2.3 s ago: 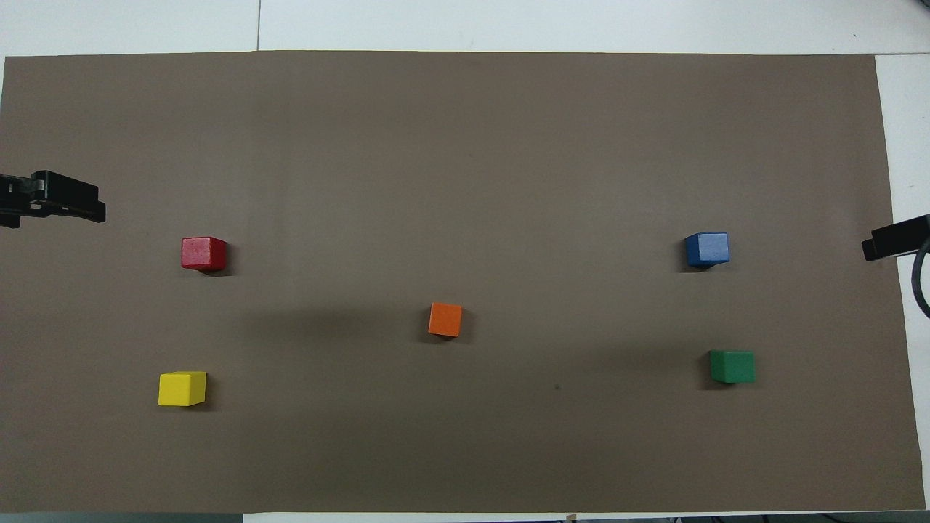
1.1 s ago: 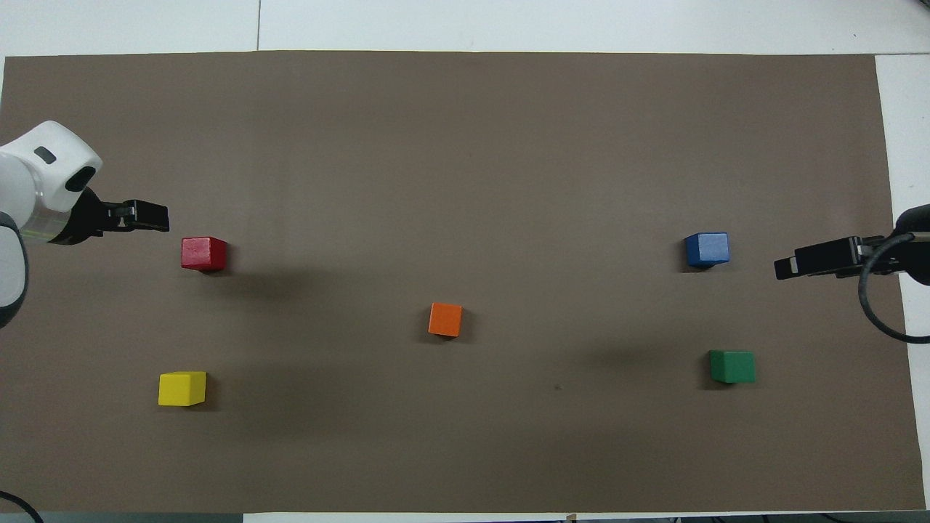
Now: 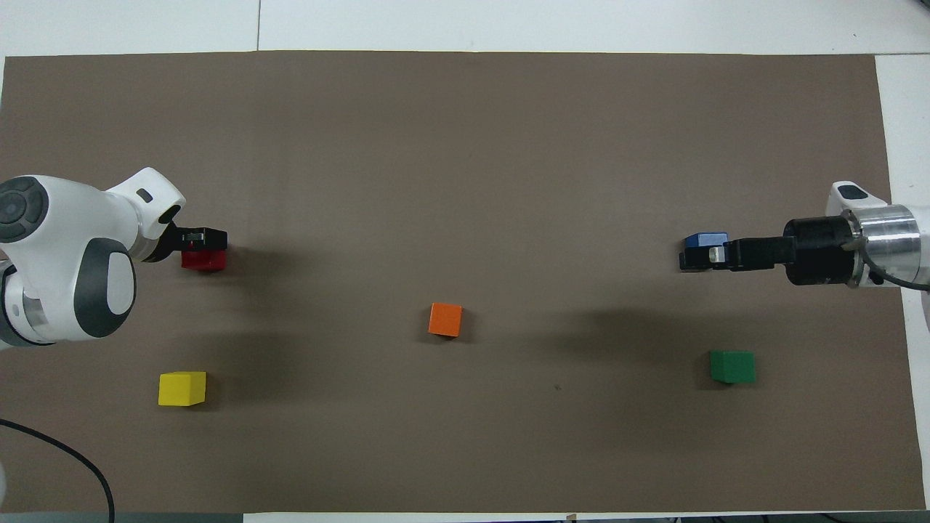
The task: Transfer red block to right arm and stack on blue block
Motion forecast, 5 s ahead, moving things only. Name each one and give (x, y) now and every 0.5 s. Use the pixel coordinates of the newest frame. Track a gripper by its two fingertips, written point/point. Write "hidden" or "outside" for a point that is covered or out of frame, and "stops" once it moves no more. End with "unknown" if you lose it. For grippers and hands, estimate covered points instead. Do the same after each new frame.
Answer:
red block: (203, 254) (205, 252) (219, 222) (295, 247) (422, 281) (437, 271) (439, 276) (435, 279) (431, 279) (468, 253) (525, 234)
robot's left gripper: (217, 242)/(165, 244) (217, 244)/(187, 248) (233, 200)/(205, 225) (322, 250)/(304, 296) (436, 260)/(438, 308) (430, 248)/(440, 293) (432, 258)/(444, 302) (428, 259)/(440, 303) (405, 239)/(427, 315) (276, 213)/(300, 289) (166, 196)/(159, 270)
robot's right gripper: (669, 262)/(677, 258) (603, 273)/(638, 268) (551, 267)/(611, 254) (524, 276)/(591, 257) (474, 266)/(530, 244) (441, 277)/(495, 255) (429, 281)/(474, 263) (423, 283)/(453, 270) (419, 280)/(449, 268) (448, 251)/(471, 238) (520, 229)/(529, 214)

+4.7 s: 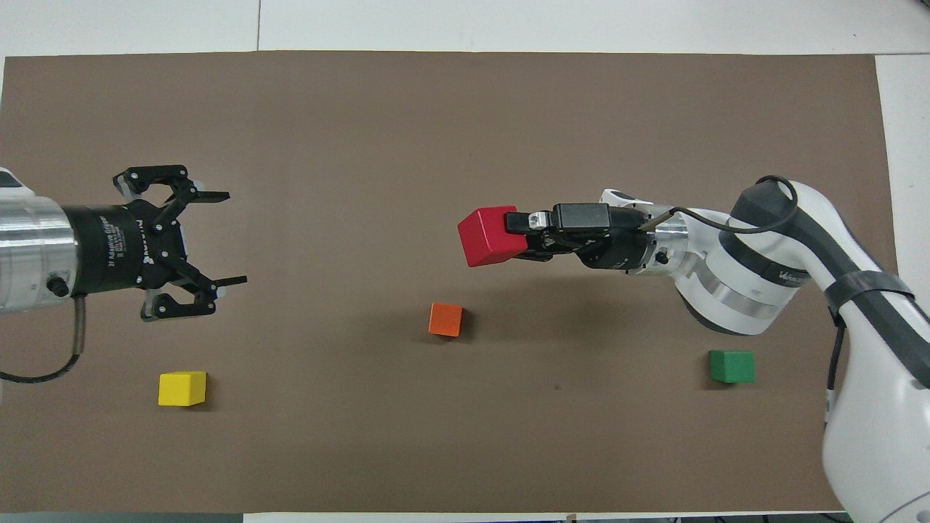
red block: (493, 235) (549, 233) (609, 238) (685, 240) (718, 239) (715, 240) (710, 242) (716, 238) stops
robot's left gripper: (218, 195)/(235, 273) (152, 204)/(121, 267) (112, 207)/(42, 238) (108, 238)/(29, 248) (117, 226)/(39, 234) (109, 224)/(30, 232) (116, 218)/(39, 228) (106, 222)/(28, 233) stops
robot's right gripper: (485, 238)/(504, 223) (549, 231)/(549, 219) (641, 234)/(617, 231) (736, 228)/(699, 232) (742, 226)/(705, 228) (740, 230)/(704, 229) (729, 234)/(695, 234) (741, 233)/(705, 233) stops

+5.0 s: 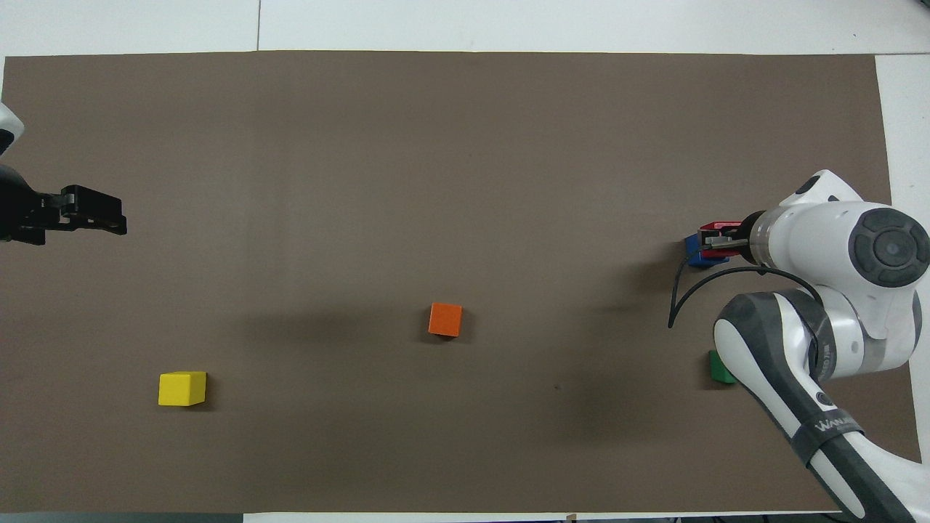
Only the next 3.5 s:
robot's right gripper: (740, 234)/(706, 235) (753, 233)/(698, 235) (780, 223)/(718, 224) (847, 222)/(771, 228) (919, 247)/(838, 257) (924, 243)/(842, 252) outside/(854, 258) outside/(858, 256)

